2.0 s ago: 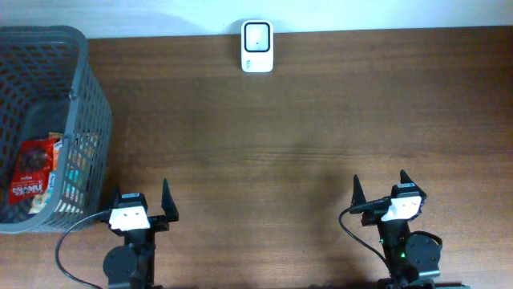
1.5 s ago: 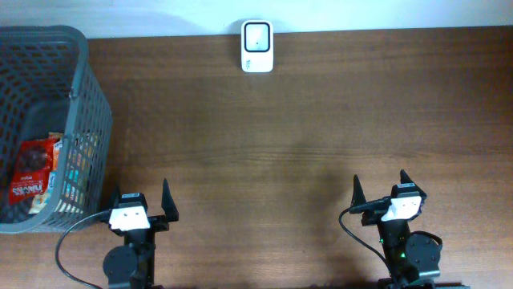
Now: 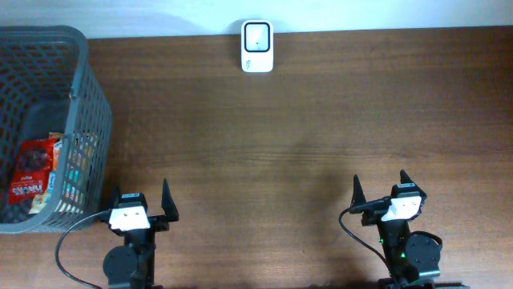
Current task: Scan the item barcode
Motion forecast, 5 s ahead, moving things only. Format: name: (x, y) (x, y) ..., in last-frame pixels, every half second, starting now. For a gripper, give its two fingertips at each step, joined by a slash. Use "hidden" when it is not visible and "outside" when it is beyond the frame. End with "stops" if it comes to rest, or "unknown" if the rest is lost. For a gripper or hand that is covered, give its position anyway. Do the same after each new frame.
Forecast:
orange tissue pack: (59, 154) (59, 154) (59, 154) (59, 154) (59, 154) (59, 154) (59, 154) (59, 154) (59, 154) (57, 142) (47, 81)
robot's left gripper: (114, 187)/(159, 181) (114, 187)/(159, 181) (116, 173)/(166, 175) (119, 174)/(180, 192) (127, 96)/(179, 115) (72, 74)/(126, 63) outside/(5, 94) (10, 154)/(32, 131) (47, 153)/(64, 139) (63, 151)/(63, 151) (28, 78)/(28, 78)

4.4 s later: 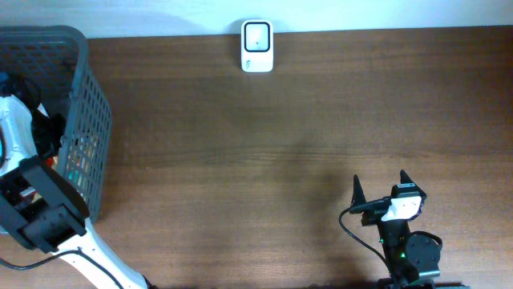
orange tissue pack: (59, 154) (49, 93) (125, 89) (258, 123) (293, 132) stops
teal tissue pack: hidden (54, 184) hidden hidden hidden hidden hidden hidden hidden hidden (70, 119)
robot's left gripper: (62, 150)/(62, 149) (32, 97)/(32, 97) (182, 63)/(182, 63) (279, 121)/(282, 122) (258, 113)/(296, 120) (36, 94)/(87, 66) outside/(26, 115) (41, 174)/(64, 139) (62, 188)/(77, 161) (57, 158)/(57, 158) (49, 82)/(49, 82)

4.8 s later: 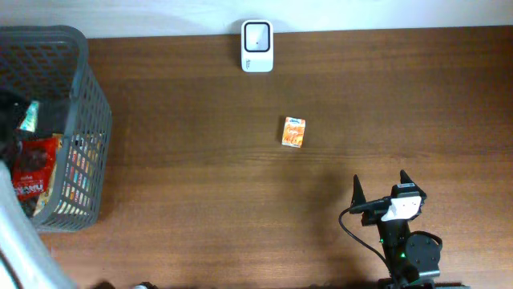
teal tissue pack: (28, 116) (132, 123) (236, 130) (264, 134) stops
red Hacks candy bag: (32, 170) (32, 170) (32, 170) (32, 170) (32, 170) (32, 170) (32, 170) (29, 154) (44, 82) (204, 97) (230, 126)
robot's left gripper: (9, 106)/(9, 106) (194, 75)/(194, 75) (260, 121)/(260, 121) (242, 116)/(275, 119) (63, 81)/(110, 60) outside/(1, 109) (18, 168)/(51, 144) (37, 168)/(38, 167) (18, 66)/(20, 65) (207, 93)/(209, 92) (225, 130)/(238, 124)

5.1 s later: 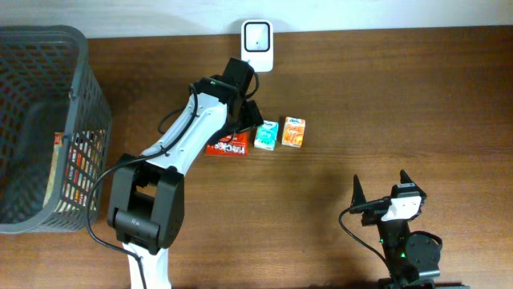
orange tissue pack: (293, 132) (293, 132) (293, 132) (293, 132) (293, 132) (293, 132) (293, 132) (293, 132) (305, 134) (320, 136) (320, 136)
teal tissue pack: (266, 135) (266, 135) (266, 135) (266, 135) (266, 135) (266, 135) (266, 135) (266, 135) (280, 137) (297, 140) (297, 140)
red Hacks candy bag: (232, 130) (232, 130) (232, 130) (232, 130) (232, 130) (232, 130) (232, 130) (232, 130) (249, 134) (269, 139) (269, 139)
yellow snack bag: (71, 173) (71, 173) (71, 173) (71, 173) (72, 171) (26, 98) (79, 96) (159, 116) (191, 129) (212, 140) (212, 140)
robot's left gripper: (218, 134)/(251, 120) (79, 79)/(127, 53) outside/(19, 98) (32, 174)/(66, 152) (62, 165)/(62, 165) outside (64, 24)/(64, 24) (163, 83)/(163, 83) (207, 132)/(207, 132) (164, 80)/(207, 75) (69, 106)/(123, 87)

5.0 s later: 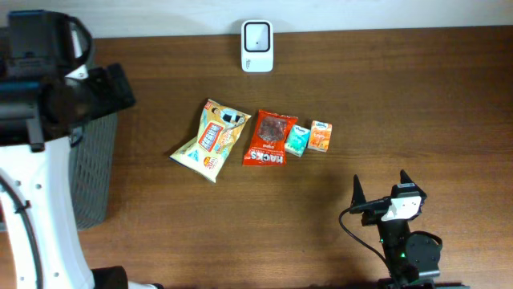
red Hacks candy bag: (269, 139) (269, 139) (269, 139) (269, 139) (269, 139) (269, 139) (269, 139) (268, 139) (269, 143) (271, 150) (273, 157)
robot's left gripper: (69, 106)/(123, 87) outside/(43, 98) outside/(45, 101) stops
robot's right gripper: (357, 176)/(399, 172) (357, 176)/(399, 172) (338, 184)/(371, 168) (355, 156)/(395, 146) (310, 124)/(338, 124) (317, 126)/(336, 132) (279, 130)/(299, 134) (267, 136)/(288, 134) (274, 132)/(274, 132) (267, 131)/(287, 131) (263, 143)/(289, 141)

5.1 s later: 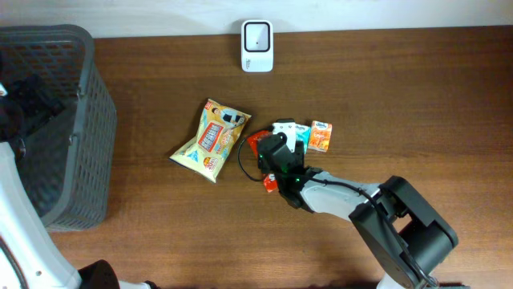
orange tissue pack: (320, 136) hidden hidden hidden (334, 133) (334, 133) hidden hidden (334, 133) stops
teal tissue pack: (298, 139) (312, 136) hidden hidden (312, 136) (312, 136) hidden hidden (312, 136) stops
red Hacks candy bag: (273, 157) (287, 147) (287, 147) (277, 140) (267, 133) (281, 131) (252, 103) (256, 52) (288, 36) (364, 73) (440, 110)
robot's right gripper: (267, 145)/(288, 144) (314, 131)/(314, 131) (278, 142)/(311, 141) (274, 142)/(274, 142) (268, 134)/(268, 134) (287, 136)/(287, 136) (258, 111)/(258, 111) (256, 50)/(257, 50) (250, 49)/(250, 49) (280, 38)/(280, 38) (473, 89)/(473, 89)

